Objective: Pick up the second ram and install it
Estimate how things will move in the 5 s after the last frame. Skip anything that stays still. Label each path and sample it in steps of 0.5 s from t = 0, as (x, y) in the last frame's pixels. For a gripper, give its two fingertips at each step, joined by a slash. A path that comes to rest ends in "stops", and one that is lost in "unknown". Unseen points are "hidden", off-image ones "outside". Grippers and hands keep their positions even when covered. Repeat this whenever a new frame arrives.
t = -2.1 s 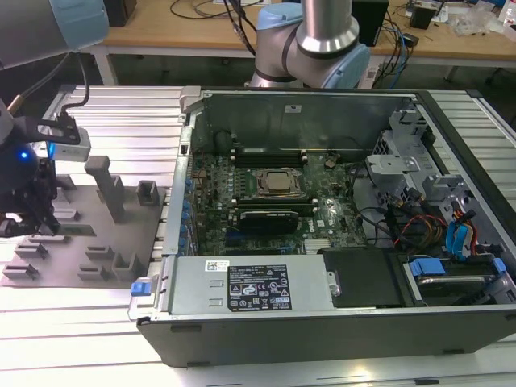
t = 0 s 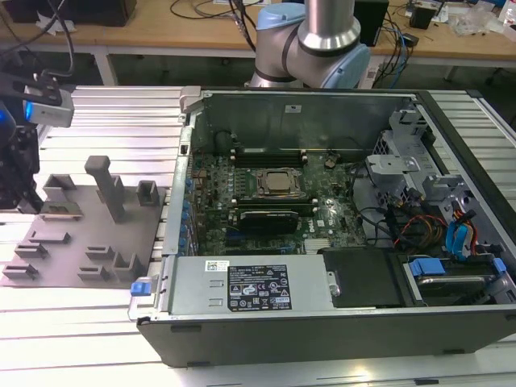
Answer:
green RAM stick: (24, 207) (20, 200) (15, 193) (9, 185) (5, 177) (3, 170) (0, 163) (0, 156) (8, 156) (23, 156) (41, 156)
gripper: (26, 216)/(26, 217) (22, 209)/(21, 210) (16, 201)/(16, 202) (11, 193)/(10, 194) (6, 186)/(6, 187) (1, 178)/(1, 179) outside outside outside (27, 162)/(26, 163) (47, 162)/(46, 163)

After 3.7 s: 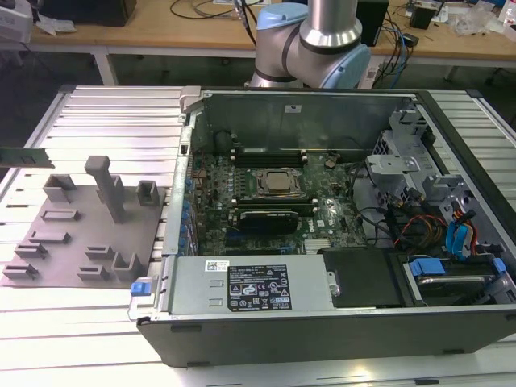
green RAM stick: (0, 156) (14, 156) (30, 156) (48, 156) (68, 156) (90, 155) (113, 155) (135, 155) (157, 155) (176, 155) (193, 155)
gripper: outside (11, 162)/(11, 163) (37, 162)/(36, 163) (53, 162)/(52, 163) (76, 162)/(75, 163) (96, 162)/(96, 163) (118, 162)/(118, 163) (139, 162)/(139, 163) (162, 162)/(162, 162) (179, 161)/(179, 162) (195, 161)/(195, 162)

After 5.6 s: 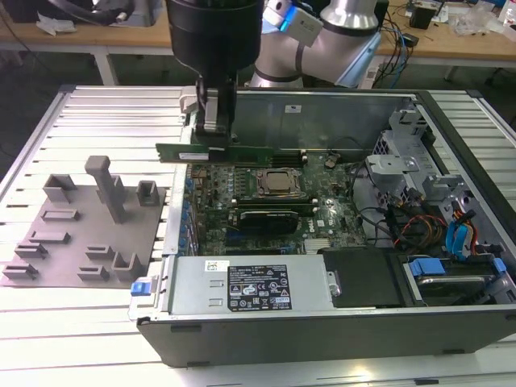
green RAM stick: (215, 154) (231, 154) (248, 154) (267, 153) (285, 152) (285, 150) (283, 153) (283, 157) stops
gripper: (220, 161)/(220, 162) (238, 161)/(238, 161) (251, 160)/(251, 161) (270, 160)/(270, 161) (287, 157)/(287, 158) (286, 155)/(286, 156) (284, 160)/(284, 161) (283, 166)/(283, 167) stops

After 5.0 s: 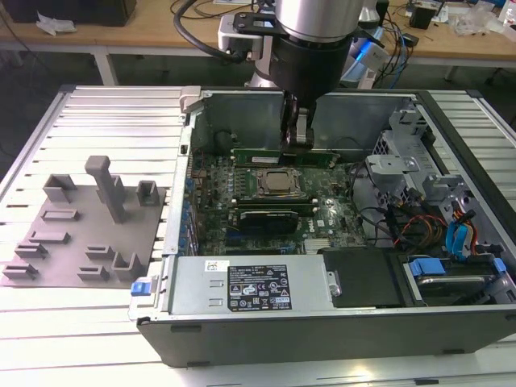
green RAM stick: (283, 159) (283, 159) (283, 161) (282, 165) (281, 170) (281, 174) (280, 179) (279, 181) (279, 183) stops
gripper: (283, 166)/(283, 167) (283, 166)/(283, 167) (282, 169)/(283, 170) (281, 180)/(281, 181) (280, 183)/(280, 184) (280, 186)/(280, 187) (280, 188)/(280, 189) (279, 189)/(279, 190) (279, 191)/(279, 192) (279, 193)/(279, 193) (278, 195)/(278, 196)

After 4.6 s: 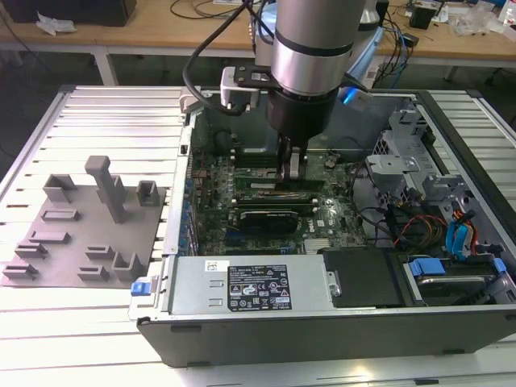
gripper: (279, 193)/(279, 194) (278, 196)/(278, 197) (278, 197)/(278, 197) (276, 190)/(276, 191) (275, 190)/(275, 190) (275, 194)/(275, 194) (274, 197)/(274, 198) (274, 198)/(274, 199) (274, 198)/(274, 199) (274, 200)/(274, 201) (274, 204)/(274, 204)

